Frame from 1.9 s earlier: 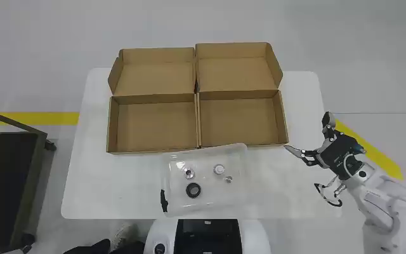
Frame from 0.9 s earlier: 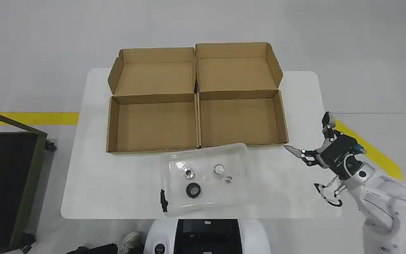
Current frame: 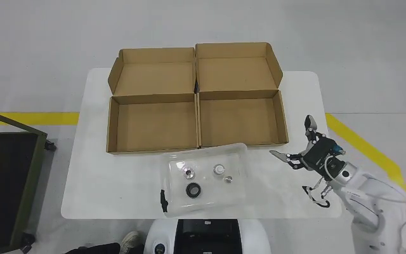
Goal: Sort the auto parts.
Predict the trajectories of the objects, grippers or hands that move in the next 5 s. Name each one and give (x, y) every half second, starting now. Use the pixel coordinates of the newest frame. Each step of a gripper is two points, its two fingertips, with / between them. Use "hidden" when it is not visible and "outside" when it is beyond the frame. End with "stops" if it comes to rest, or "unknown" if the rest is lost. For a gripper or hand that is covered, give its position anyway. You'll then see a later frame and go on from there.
small white bottle: (219, 170) (219, 170) (219, 170) (219, 170) (219, 170) (219, 168) (209, 152) (209, 134) (224, 112) (230, 110) (237, 114)
robot's right gripper: (269, 151)/(302, 114) (240, 173)/(262, 129) (220, 189)/(232, 143) (214, 193)/(223, 150) (214, 186)/(221, 151) (213, 171)/(216, 159) (207, 165)/(210, 151) (200, 135)/(206, 119) (221, 115)/(228, 98) (227, 113)/(234, 97) (232, 114)/(239, 103)

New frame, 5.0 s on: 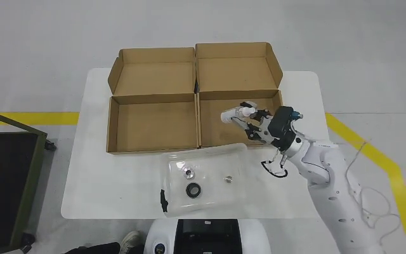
small white bottle: (237, 114) (225, 118) (218, 120) stops
robot's right gripper: (232, 114)/(239, 103) (217, 119)/(223, 108) (212, 119)/(217, 109) (212, 119)/(218, 107) (212, 128)/(228, 91) (218, 156)/(227, 109) (221, 187)/(223, 140) (226, 195)/(225, 151) (228, 191)/(227, 161) (230, 187)/(229, 167) (226, 178)/(226, 174)

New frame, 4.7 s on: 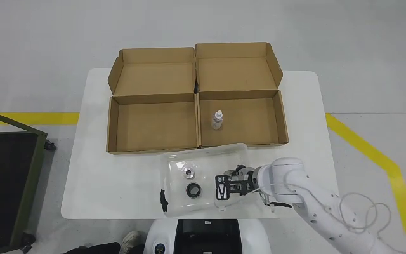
small metal fitting: hidden hidden (208, 159) (211, 150) (216, 136) (229, 126) (237, 123) (237, 123) (238, 124) stops
robot's right gripper: (229, 184)/(228, 170) (224, 177)/(224, 172) (211, 169)/(211, 164) (201, 149)/(201, 142) (202, 138)/(203, 131) (229, 123)/(231, 118) (232, 122)/(234, 117) (233, 122)/(235, 118) (233, 122)/(235, 118) (233, 129)/(240, 113) (229, 127)/(241, 99)

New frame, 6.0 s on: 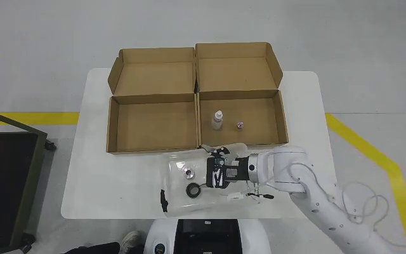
black cylindrical sleeve: (193, 190) (193, 190) (193, 190) (193, 190) (193, 190) (191, 189) (190, 182) (196, 165) (203, 145) (209, 129) (207, 128)
robot's right gripper: (202, 186)/(203, 143) (200, 200)/(198, 158) (199, 200)/(197, 165) (195, 202)/(192, 172) (190, 202)/(188, 178) (188, 197)/(186, 178) (188, 190)/(187, 170) (187, 180)/(186, 157) (191, 161)/(192, 136) (207, 137)/(213, 109) (217, 130)/(224, 100)

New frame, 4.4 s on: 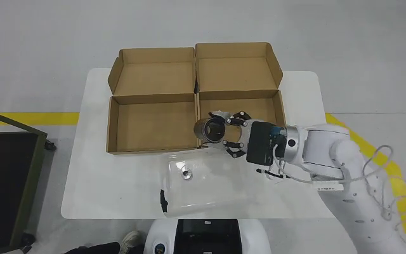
black cylindrical sleeve: (209, 130) (207, 128) (205, 126) (202, 125) (195, 126) (187, 127) (181, 131) (181, 131) (182, 131) (184, 133) (186, 135)
robot's right gripper: (204, 141)/(209, 113) (215, 131)/(223, 101) (208, 132)/(214, 105) (195, 134)/(200, 110) (189, 131)/(193, 112) (181, 134)/(184, 116) (176, 137)/(179, 120) (178, 137)/(181, 121) (178, 138)/(181, 122) (177, 140)/(181, 114) (172, 144)/(175, 105)

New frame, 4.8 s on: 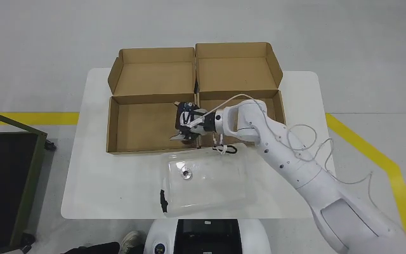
silver metal bushing: (187, 174) (187, 174) (187, 174) (187, 174) (187, 174) (187, 174) (185, 173) (179, 168) (180, 153) (189, 134) (192, 131)
robot's right gripper: (172, 139)/(176, 103) (176, 161)/(177, 118) (181, 192)/(177, 150) (185, 200)/(180, 157) (187, 198)/(183, 161) (184, 186)/(183, 164) (183, 179)/(182, 166) (176, 174)/(176, 160) (171, 162)/(172, 145) (182, 140)/(187, 121) (185, 138)/(190, 117)

